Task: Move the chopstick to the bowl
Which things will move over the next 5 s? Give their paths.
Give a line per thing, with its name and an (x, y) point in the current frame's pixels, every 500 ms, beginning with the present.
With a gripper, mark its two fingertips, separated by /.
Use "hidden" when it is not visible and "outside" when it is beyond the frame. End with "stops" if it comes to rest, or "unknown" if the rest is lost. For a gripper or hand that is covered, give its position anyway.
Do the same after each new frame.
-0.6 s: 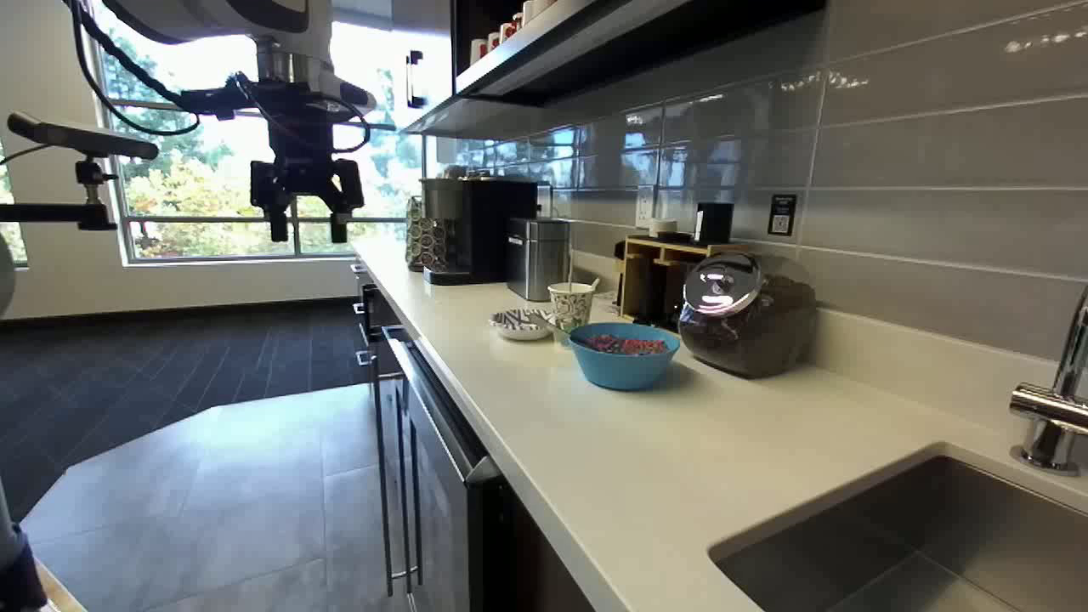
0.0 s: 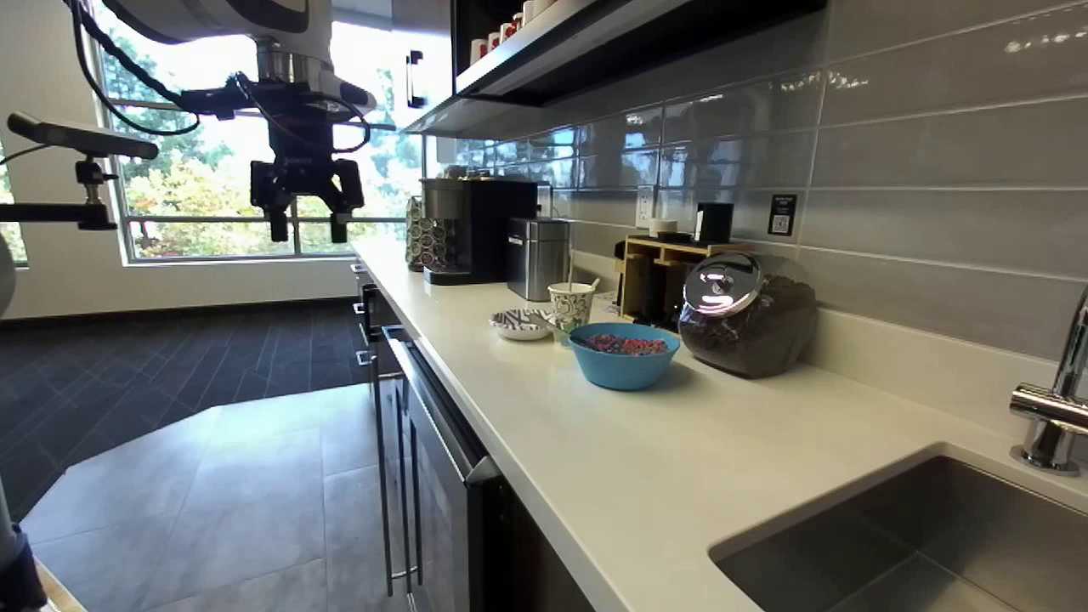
gripper: (340, 243)/(285, 243) (415, 234)/(370, 229) (517, 212)/(479, 206) (563, 207)/(526, 197) (580, 221)/(539, 205) (582, 225)/(539, 210) (599, 242)/(548, 233) (594, 249)/(547, 243) (594, 261)/(561, 257) (577, 264)/(573, 264) (577, 261)/(573, 261)

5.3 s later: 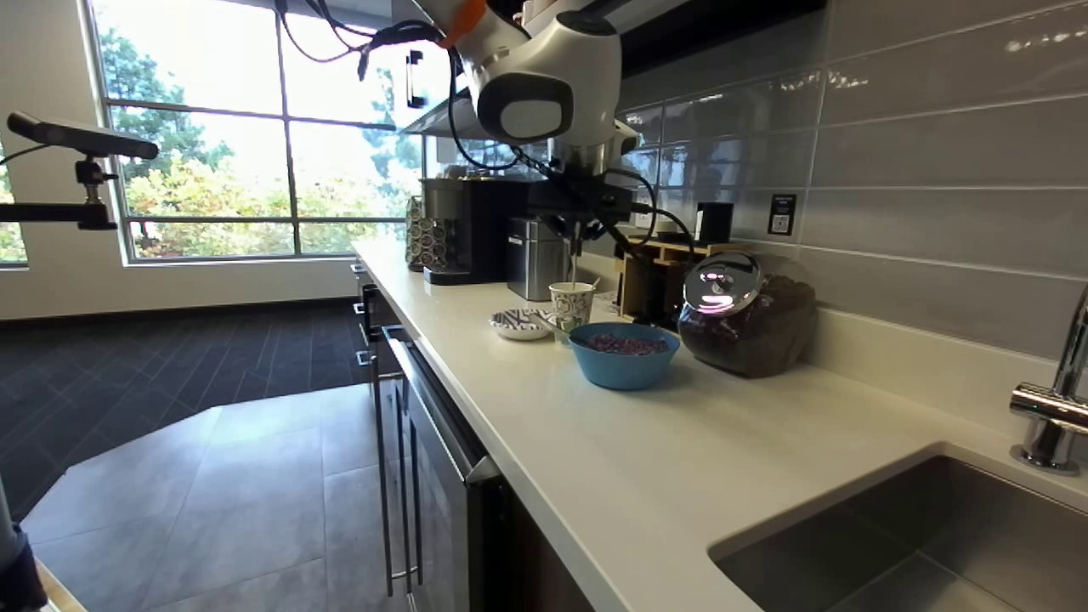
wooden chopstick: (571, 289) (568, 264) (570, 242) (580, 227) (613, 249) (632, 279) (634, 296) (633, 303) stops
gripper: (578, 254)/(574, 253) (571, 230)/(568, 229) (569, 198)/(566, 198) (574, 178)/(571, 177) (603, 196)/(600, 196) (626, 231)/(623, 231) (626, 254)/(623, 254) (627, 267)/(624, 266) (633, 271)/(630, 270) (639, 283)/(625, 280) (648, 284)/(610, 275)

